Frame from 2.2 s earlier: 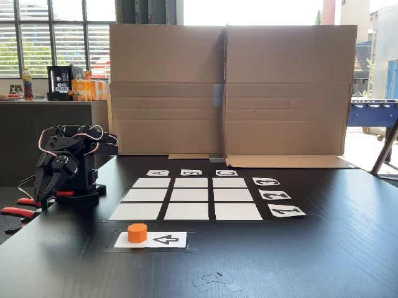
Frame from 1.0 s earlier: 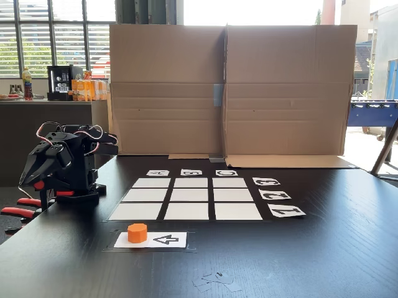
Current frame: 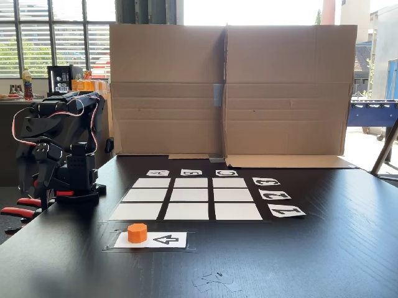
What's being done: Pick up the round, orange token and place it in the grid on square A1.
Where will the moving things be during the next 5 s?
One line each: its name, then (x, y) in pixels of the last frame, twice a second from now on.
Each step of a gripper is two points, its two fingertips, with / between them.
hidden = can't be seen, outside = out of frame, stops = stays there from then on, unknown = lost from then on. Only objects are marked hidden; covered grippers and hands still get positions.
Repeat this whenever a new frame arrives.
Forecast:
orange token: (137, 233) (137, 233) (137, 233) (137, 233) (137, 233) (137, 233) (137, 233) (137, 233) (137, 233) (137, 233) (135, 220)
black robot gripper: (22, 194)/(37, 197) (48, 198)/(73, 196) (73, 202)/(109, 196) (98, 214)/(142, 204) (112, 229)/(156, 216) (117, 236)/(160, 223) (122, 239)/(162, 226) (123, 240)/(160, 231) (124, 240)/(158, 233) (124, 241)/(156, 235) (123, 227)/(150, 223)

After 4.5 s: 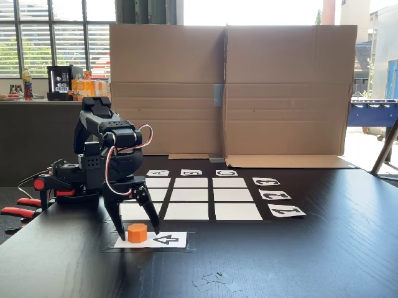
orange token: (137, 233) (135, 220) (128, 194) (121, 168) (121, 169) (125, 188) (130, 201) (131, 204) stops
black robot gripper: (124, 241)/(156, 235) (123, 227)/(150, 223) (117, 201)/(141, 198) (112, 175)/(133, 172) (113, 176)/(132, 172) (117, 195)/(135, 191) (122, 207)/(140, 203) (123, 211)/(141, 206) (123, 212)/(142, 208) (123, 212)/(147, 205) (105, 192)/(132, 183)

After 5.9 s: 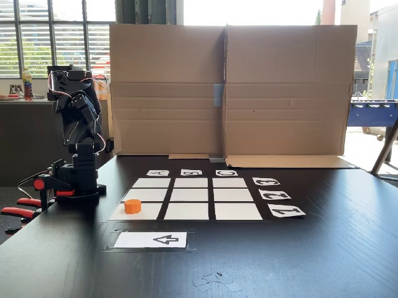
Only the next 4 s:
black robot gripper: (65, 146)/(93, 133) (46, 163)/(66, 160) (36, 183)/(44, 184) (33, 197)/(35, 198) (34, 201)/(37, 202) stops

